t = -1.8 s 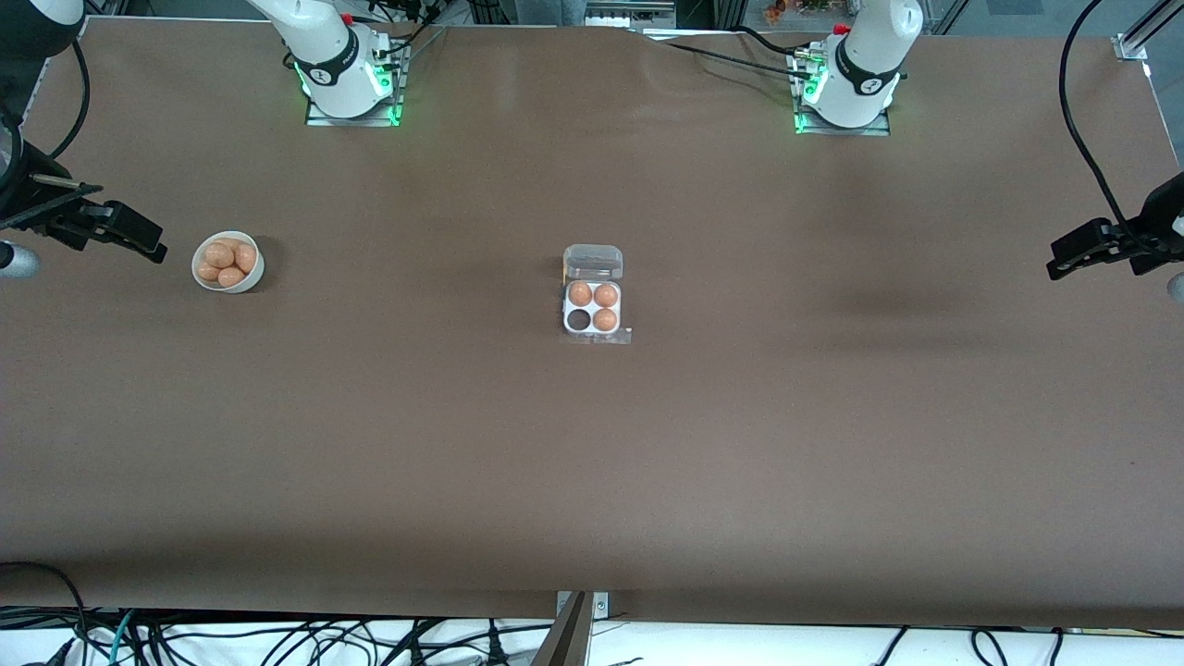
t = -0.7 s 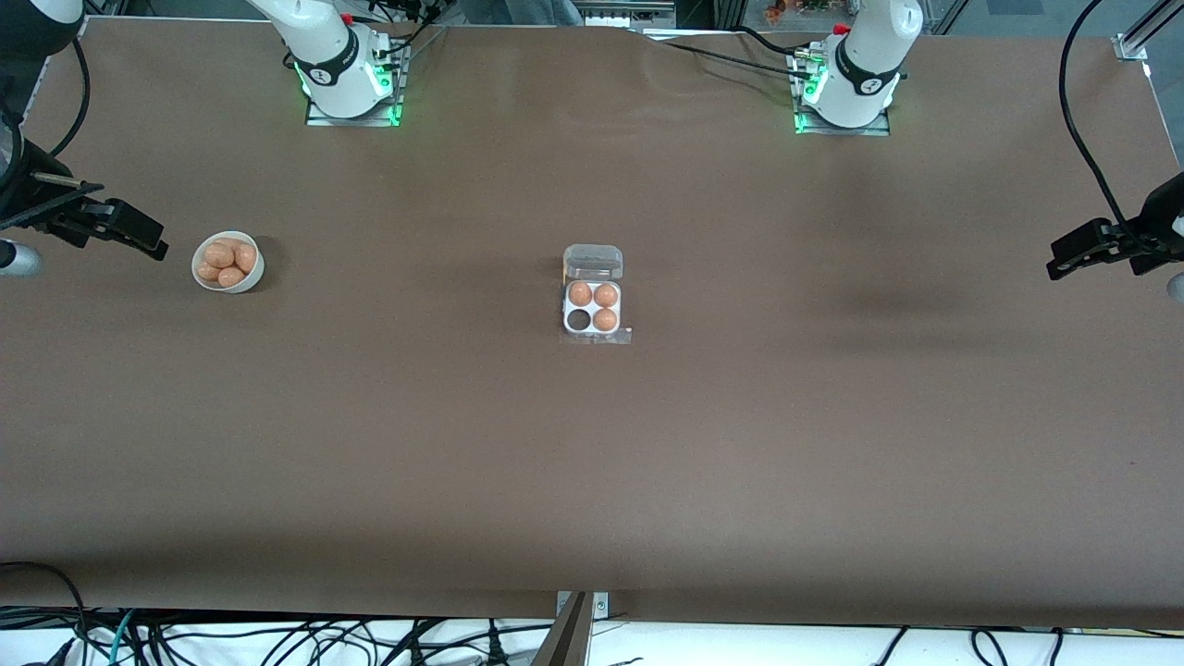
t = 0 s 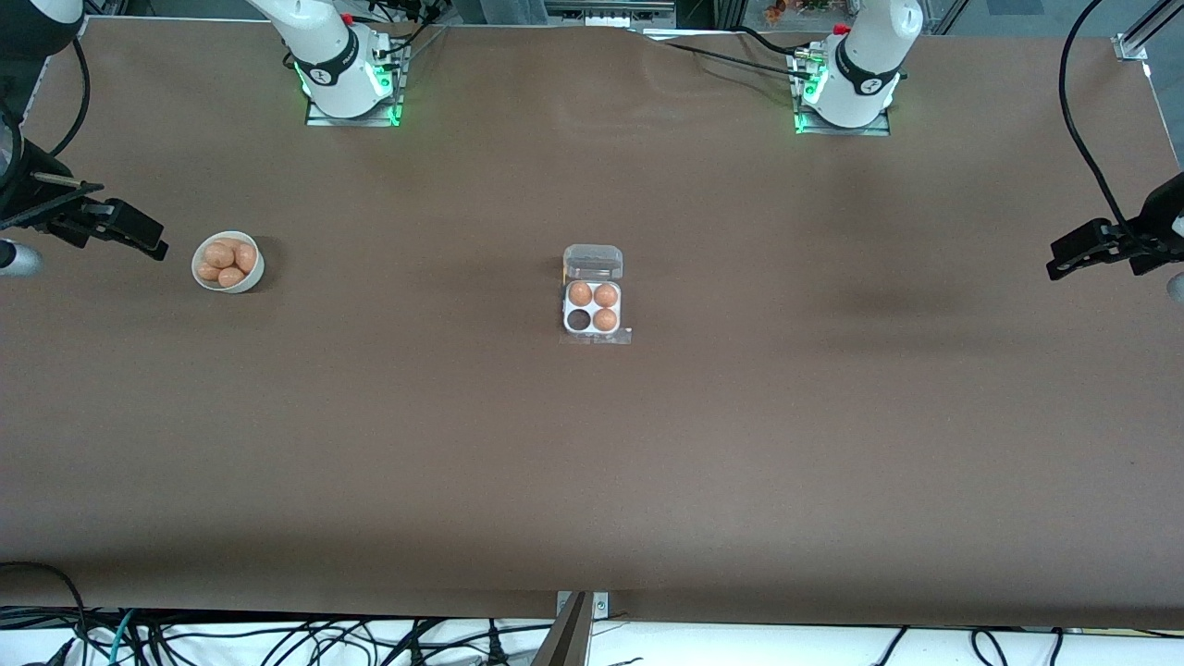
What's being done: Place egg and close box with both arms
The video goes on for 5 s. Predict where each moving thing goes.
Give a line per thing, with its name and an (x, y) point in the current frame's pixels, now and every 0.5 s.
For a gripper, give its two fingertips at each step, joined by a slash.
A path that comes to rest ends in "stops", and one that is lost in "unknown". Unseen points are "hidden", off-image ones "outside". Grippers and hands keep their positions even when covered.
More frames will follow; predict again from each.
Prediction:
robot's right gripper: (88, 241)/(160, 253) (88, 241)/(160, 253) (88, 241)/(160, 253) (88, 241)/(160, 253) (92, 242)/(163, 254) (138, 251)/(203, 262) (170, 276)/(225, 288) (190, 260)/(239, 266) (188, 256)/(237, 260) stops

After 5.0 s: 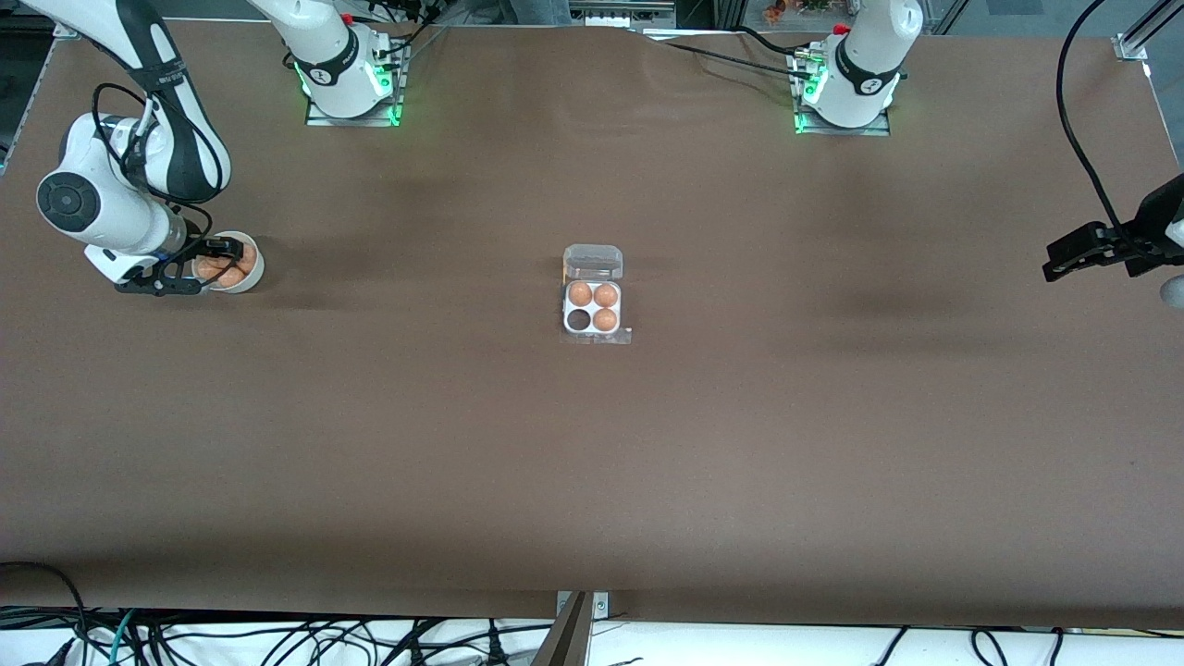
brown egg: (218, 255) (218, 255) (218, 255) (228, 257) (239, 259) hidden hidden hidden (574, 318) stops
robot's right gripper: (193, 254)/(234, 255) (200, 254)/(231, 255) (204, 254)/(229, 255) (199, 252)/(225, 253) (207, 257)/(235, 259) (304, 271)/(332, 275) (416, 284)/(442, 292) (492, 299)/(516, 311) (543, 304)/(566, 315) (559, 308)/(582, 319) (570, 301)/(593, 312)

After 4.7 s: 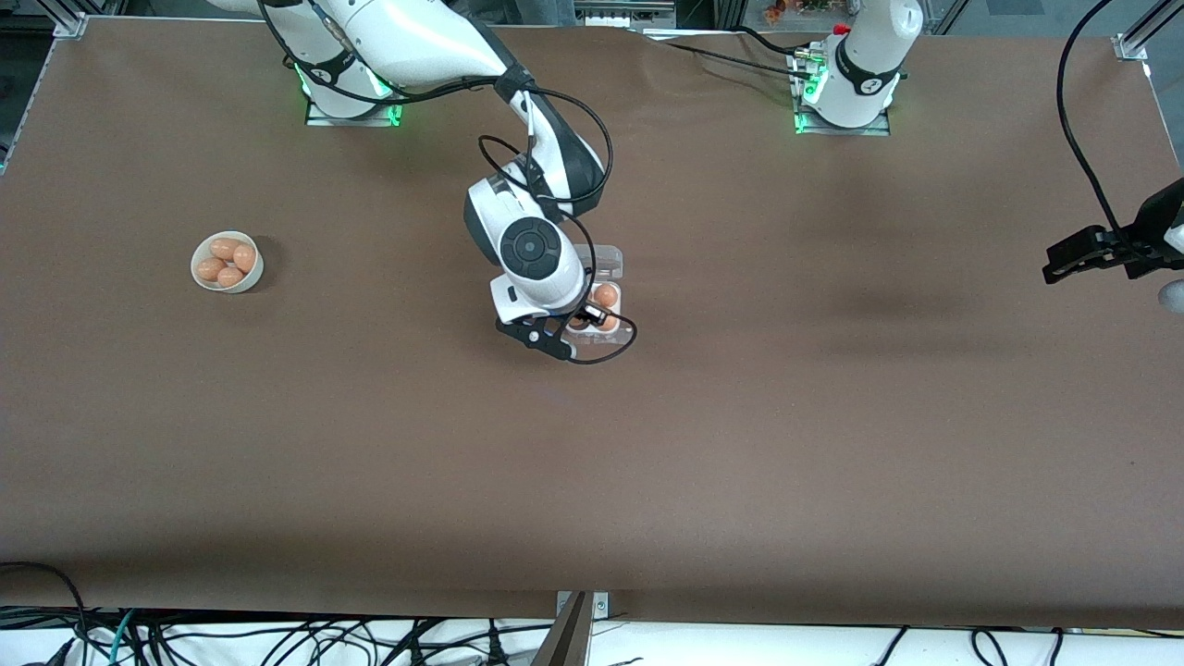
robot's left gripper: (1049, 276)/(1125, 271) (1049, 276)/(1125, 271) (1049, 276)/(1125, 271) (1049, 276)/(1125, 271) (1043, 277)/(1119, 272) (918, 252)/(980, 257) (812, 218)/(823, 220) (714, 195)/(715, 195) (662, 189)/(663, 189) (612, 207)/(613, 207) (597, 218)/(597, 218)
robot's right gripper: (562, 307)/(584, 318) (569, 302)/(591, 312) (567, 302)/(591, 313) (560, 303)/(603, 324) (533, 333)/(577, 356) (473, 354)/(520, 377) (410, 350)/(460, 374) (315, 325)/(372, 337) (187, 264)/(251, 268) (92, 220)/(165, 228) (78, 217)/(151, 227)

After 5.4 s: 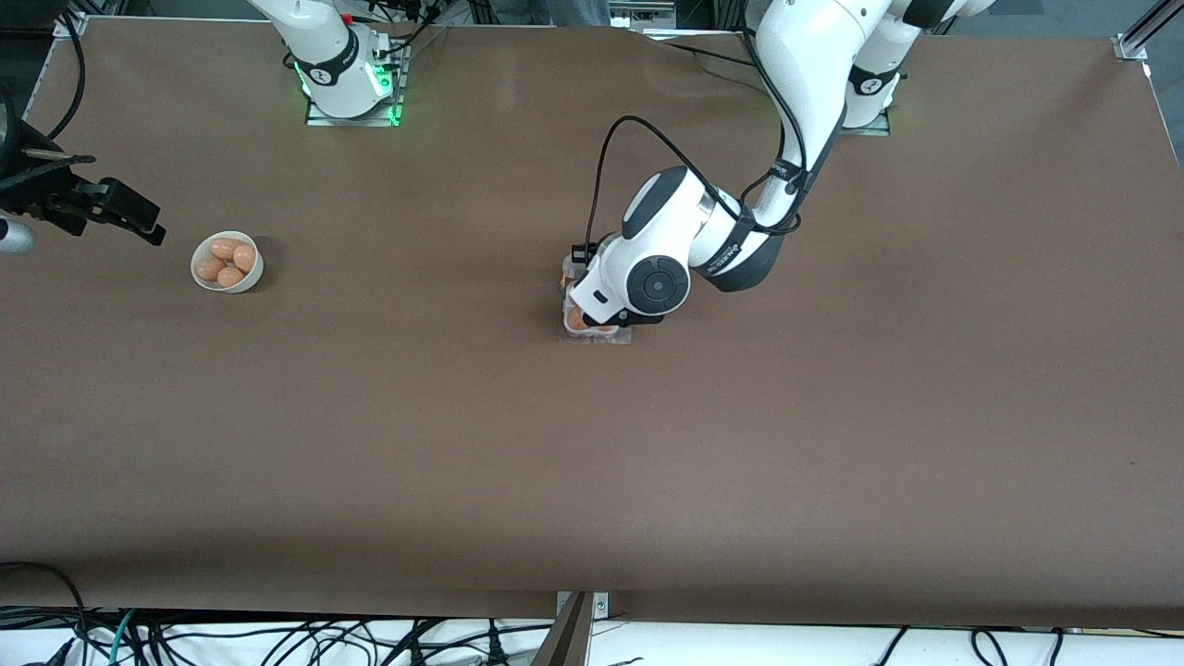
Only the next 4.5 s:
robot's left gripper: (600, 245)/(601, 245) (605, 272)/(605, 272) (640, 309)/(655, 308) (800, 346)/(865, 346) (883, 359)/(956, 353) (1011, 361)/(1083, 347) (969, 320)/(1043, 316) (998, 296)/(1070, 295) (1002, 294)/(1073, 293) (1001, 266)/(1073, 266)

